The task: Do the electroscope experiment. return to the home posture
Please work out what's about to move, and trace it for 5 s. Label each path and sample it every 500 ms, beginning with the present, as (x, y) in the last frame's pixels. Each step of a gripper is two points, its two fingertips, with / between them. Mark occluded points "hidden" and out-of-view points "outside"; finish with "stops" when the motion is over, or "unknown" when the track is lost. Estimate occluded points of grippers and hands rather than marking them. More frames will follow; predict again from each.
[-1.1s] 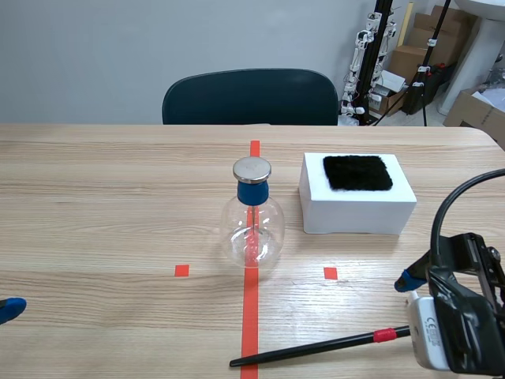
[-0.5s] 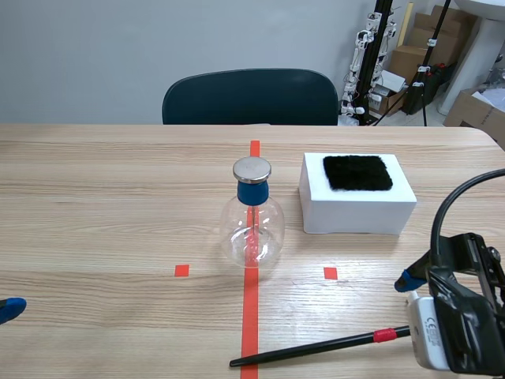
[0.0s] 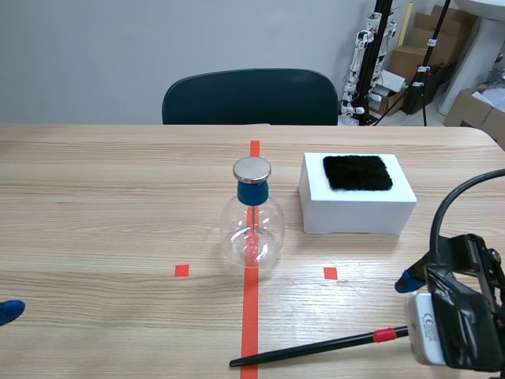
robot's left gripper: (22, 314)/outside outside outside outside/(64, 348) outside/(83, 317) (14, 236)/(91, 328) stops
robot's right gripper: outside/(403, 296) outside/(466, 291) (483, 355)/(502, 248) (436, 356)/(458, 237) (367, 371)/(406, 249) (387, 296)/(449, 201) (391, 294)/(457, 205) (390, 303)/(454, 217) stops

